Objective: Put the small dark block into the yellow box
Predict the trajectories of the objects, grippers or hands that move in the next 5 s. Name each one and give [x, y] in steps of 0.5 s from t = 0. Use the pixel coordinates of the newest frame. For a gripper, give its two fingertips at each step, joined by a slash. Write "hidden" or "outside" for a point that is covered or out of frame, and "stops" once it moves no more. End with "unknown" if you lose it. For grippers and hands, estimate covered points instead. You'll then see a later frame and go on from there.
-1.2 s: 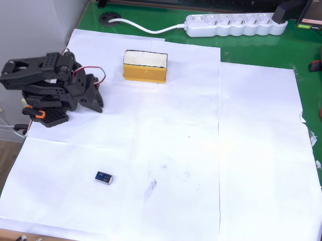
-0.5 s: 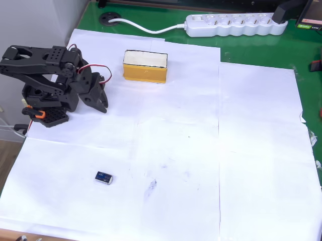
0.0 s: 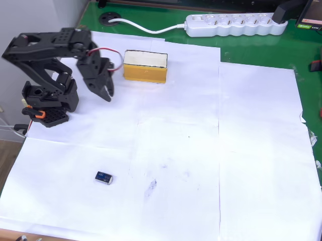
small dark block: [104, 178] [104, 178] [104, 178] [104, 178] [104, 178] [104, 177] [105, 177] [106, 174] [109, 158] [112, 142] [119, 114]
black robot gripper: [110, 101]/[112, 96] [101, 124]/[109, 115] [99, 153]/[111, 138] [103, 149]/[117, 140] [108, 159]/[119, 149] [107, 171]/[116, 158] [104, 177]/[113, 165] [102, 179]/[111, 168] [105, 163]/[113, 153] [109, 148]/[115, 138] [116, 119]/[121, 110]

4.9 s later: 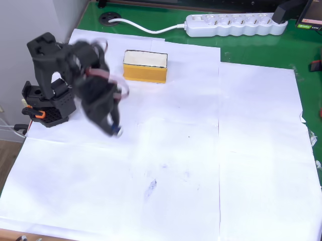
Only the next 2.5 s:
small dark block: [115, 130] [135, 63] [149, 48] [146, 53] hidden hidden
black robot gripper: [111, 135]/[117, 126] [133, 68]/[136, 61] [149, 53]/[150, 47] [147, 56]/[147, 49] [151, 45]/[146, 30] [126, 76]/[127, 67]

